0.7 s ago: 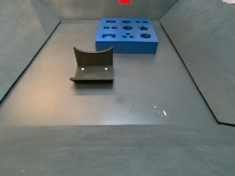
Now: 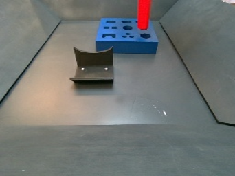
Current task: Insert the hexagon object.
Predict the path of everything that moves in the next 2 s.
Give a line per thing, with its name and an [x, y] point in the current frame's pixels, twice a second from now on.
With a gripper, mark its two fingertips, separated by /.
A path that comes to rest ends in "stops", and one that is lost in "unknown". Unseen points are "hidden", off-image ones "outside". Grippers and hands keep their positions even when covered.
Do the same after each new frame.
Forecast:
red hexagonal peg: [144, 12] [150, 15] [149, 18] [147, 19] [146, 19]
robot gripper: outside outside [144, 0]/[158, 1] [142, 2]/[156, 4] [140, 8]/[154, 10]

